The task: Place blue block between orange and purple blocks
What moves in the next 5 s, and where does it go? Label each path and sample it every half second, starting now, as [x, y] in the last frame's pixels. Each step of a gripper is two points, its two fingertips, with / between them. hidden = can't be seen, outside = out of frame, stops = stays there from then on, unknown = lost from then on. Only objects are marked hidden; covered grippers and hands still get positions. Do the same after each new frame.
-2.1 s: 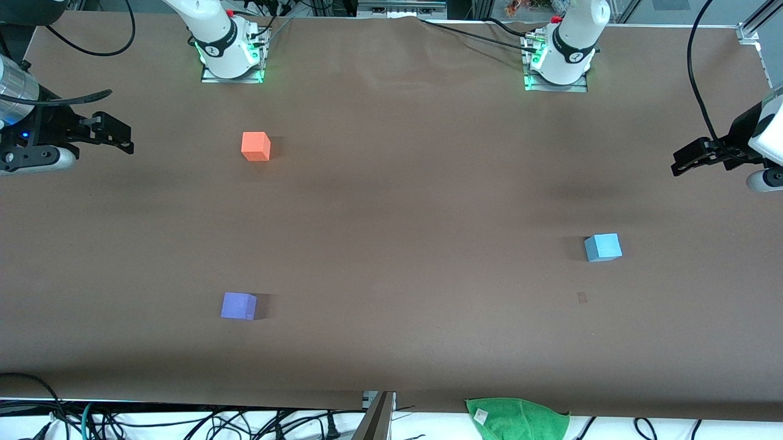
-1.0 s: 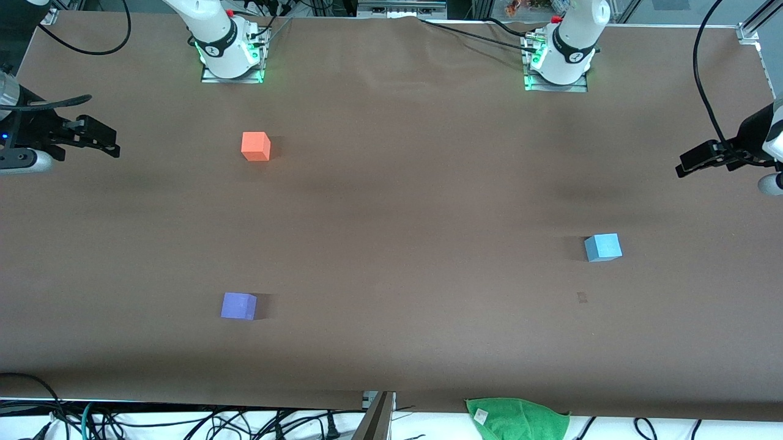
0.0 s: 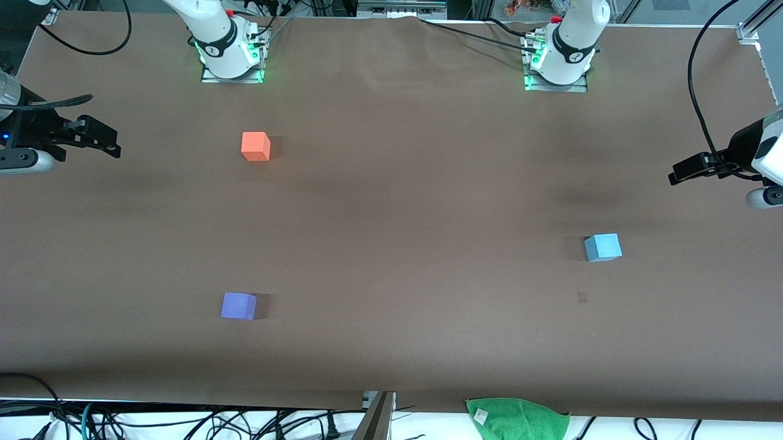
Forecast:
light blue block: [603, 247] [603, 247] [603, 247] [603, 247] [603, 247] [575, 241] [496, 221] [442, 205] [428, 196] stops
robot's left gripper: [672, 180]/[716, 173] [665, 187]/[708, 181] [623, 227]/[659, 222] [600, 248]/[633, 244] [590, 252]/[620, 250] [570, 249]/[590, 245] [486, 229]/[505, 218] [413, 205]/[436, 190] [431, 219]/[460, 198] [510, 243]/[542, 221] [570, 246]/[606, 230]
robot's right gripper: [66, 156]/[116, 153] [66, 156]/[116, 153] [67, 156]/[117, 153] [68, 156]/[117, 153] [68, 156]/[117, 153] [68, 157]/[117, 153] [67, 156]/[117, 153] [67, 157]/[117, 154] [75, 169]/[124, 165] [129, 192]/[172, 186] [254, 198]/[292, 204]

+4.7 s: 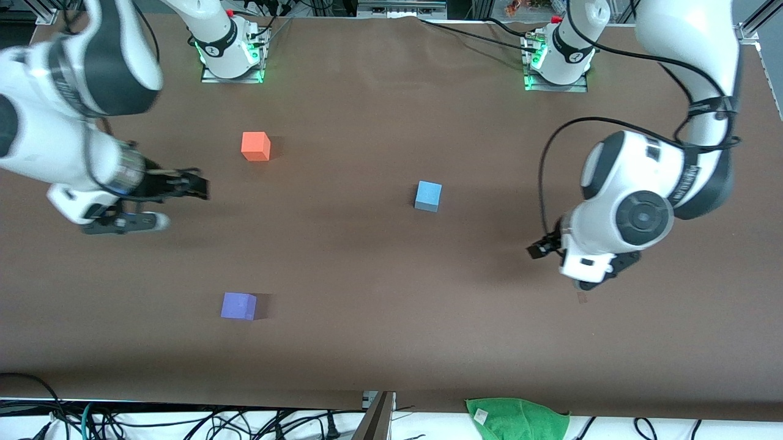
light blue block: [428, 196] [428, 196] [428, 196] [428, 196] [428, 196] [428, 197] [427, 199] [352, 216] [272, 233] [239, 226] [243, 222]
robot's left gripper: [537, 247]/[570, 227] [576, 244]/[612, 231] [598, 234]/[636, 223] [647, 182]/[692, 177] [695, 143]/[743, 136] [691, 146]/[738, 140] [687, 148]/[735, 141] stops
robot's right gripper: [165, 199]/[206, 196] [296, 195]/[333, 204] [368, 189]/[399, 202] [395, 186]/[426, 198] [408, 188]/[438, 197] [413, 188]/[443, 196] [418, 192]/[437, 197] [368, 210]/[390, 215] [251, 225]/[276, 226] [224, 221]/[246, 222] [232, 216]/[250, 218]

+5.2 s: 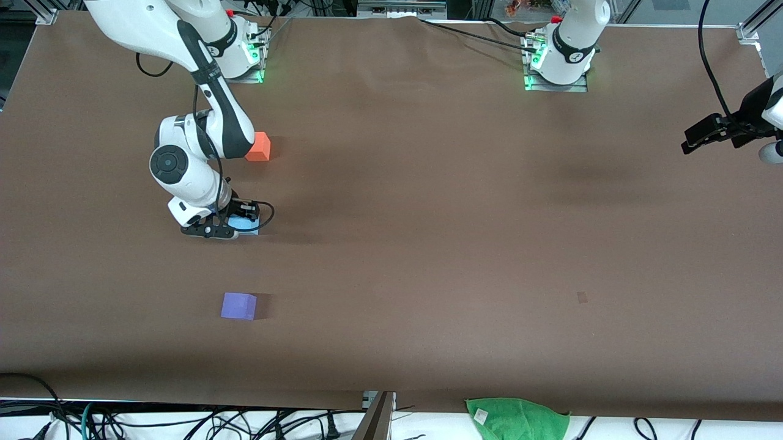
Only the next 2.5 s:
robot's right gripper: [232, 217]/[251, 219] [214, 217]/[246, 221] [143, 209]/[183, 206] [104, 171]/[151, 167] [98, 162]/[148, 156] [86, 154]/[137, 147]

